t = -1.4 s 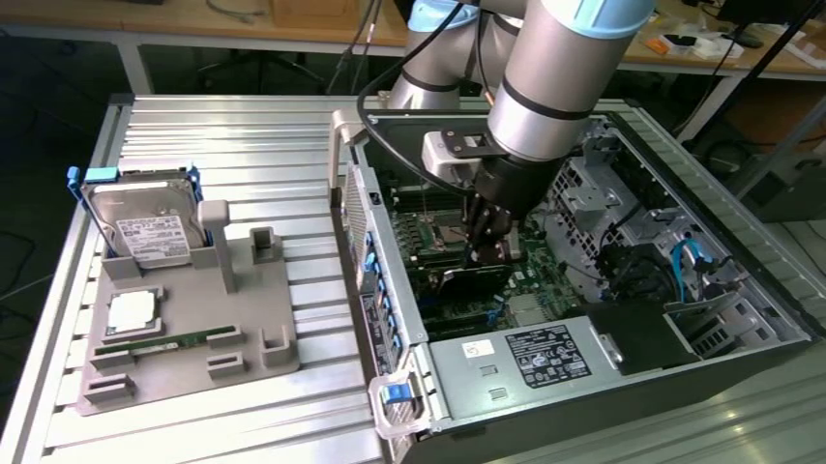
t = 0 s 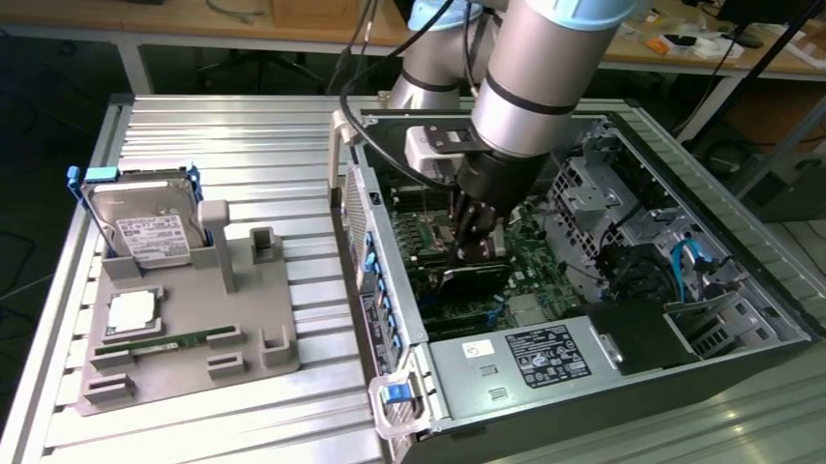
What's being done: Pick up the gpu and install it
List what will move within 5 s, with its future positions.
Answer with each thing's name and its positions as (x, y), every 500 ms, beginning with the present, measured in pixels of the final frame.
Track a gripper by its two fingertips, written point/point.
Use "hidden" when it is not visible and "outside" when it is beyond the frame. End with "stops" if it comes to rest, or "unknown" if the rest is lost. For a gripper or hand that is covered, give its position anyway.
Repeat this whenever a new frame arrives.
gripper: (457, 260)/(457, 261) (442, 259)/(442, 260) (425, 260)/(425, 261) (409, 261)/(409, 262) (404, 261)/(404, 262) stops

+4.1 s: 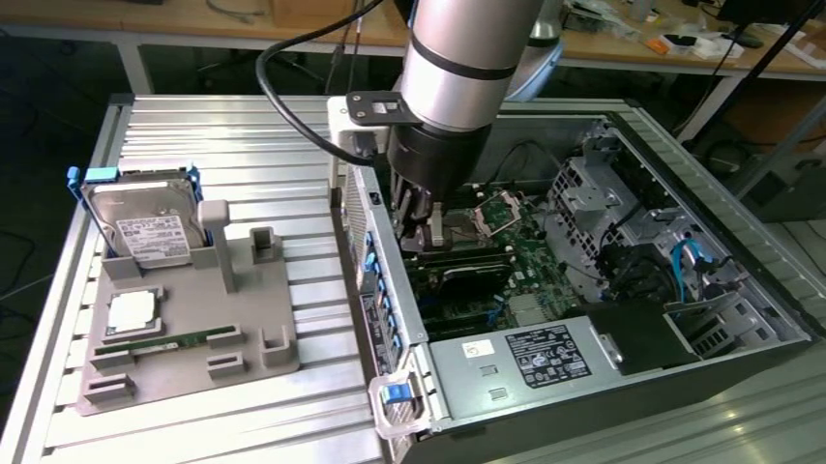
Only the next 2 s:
gripper: (401, 252)/(401, 253) (401, 254)/(401, 255) (400, 258)/(400, 259) (404, 259)/(404, 259) (425, 256)/(425, 256)

